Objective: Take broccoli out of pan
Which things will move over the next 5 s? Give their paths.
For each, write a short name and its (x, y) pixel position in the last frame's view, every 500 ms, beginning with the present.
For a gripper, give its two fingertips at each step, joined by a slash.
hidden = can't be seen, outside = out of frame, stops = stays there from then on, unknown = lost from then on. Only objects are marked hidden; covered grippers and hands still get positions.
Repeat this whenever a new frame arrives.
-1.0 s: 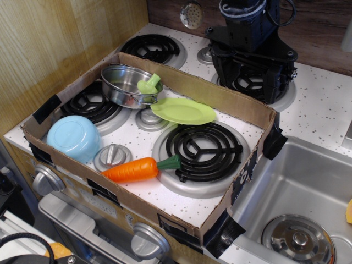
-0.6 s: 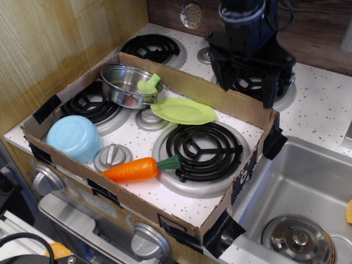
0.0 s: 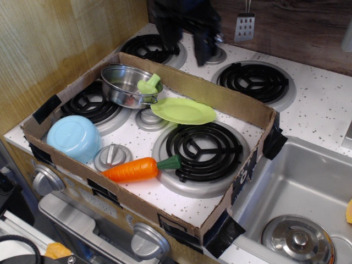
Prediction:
green toy broccoli: (149, 85) (149, 85) (149, 85) (149, 85) (149, 85) (148, 83) (146, 83) (143, 76) (136, 47) (102, 54) (87, 77)
black robot gripper: (171, 51)/(201, 66) (149, 44)/(175, 62) (131, 56)/(156, 72) (123, 69)/(148, 83) (123, 78)/(146, 92) (125, 83)/(147, 95) (129, 84)/(147, 96) (129, 78)/(144, 90) (119, 47)/(136, 60) (84, 57)/(103, 70) (67, 79)/(87, 93)

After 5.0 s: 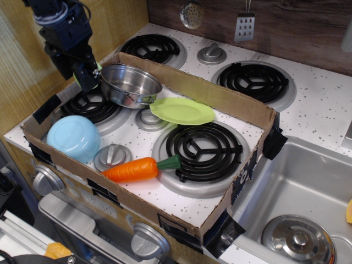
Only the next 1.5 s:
green toy broccoli: (87, 77) (89, 87) (91, 96) (91, 96)
black robot gripper: (67, 79)/(87, 93) (67, 83)/(89, 98) (68, 87)/(90, 103) (60, 57)/(84, 75)

